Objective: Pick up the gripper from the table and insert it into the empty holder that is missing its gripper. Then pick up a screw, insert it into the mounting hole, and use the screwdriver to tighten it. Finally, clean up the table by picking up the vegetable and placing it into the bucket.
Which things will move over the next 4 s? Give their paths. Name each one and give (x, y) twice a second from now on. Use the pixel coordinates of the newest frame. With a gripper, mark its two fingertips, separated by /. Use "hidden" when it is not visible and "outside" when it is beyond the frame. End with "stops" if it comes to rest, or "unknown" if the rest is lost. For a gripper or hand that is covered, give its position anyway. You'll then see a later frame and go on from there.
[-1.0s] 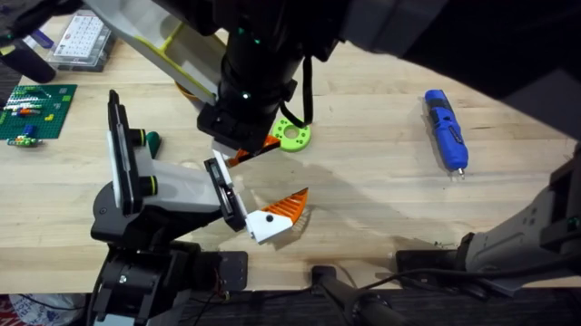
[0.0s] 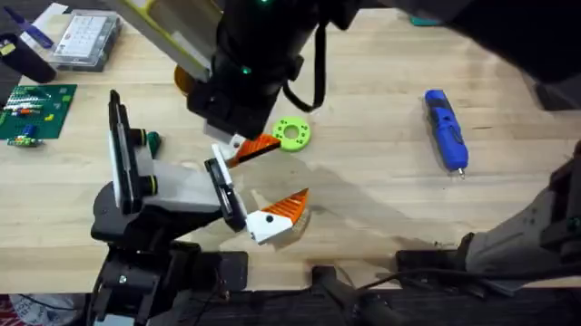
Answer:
right gripper: (210, 80)/(216, 65) (212, 91)/(218, 76) (210, 95)/(216, 80) (208, 94)/(214, 80) (207, 95)/(213, 81) (206, 96)/(212, 81) (205, 100)/(215, 77) (205, 115)/(232, 56) (225, 110)/(261, 38)

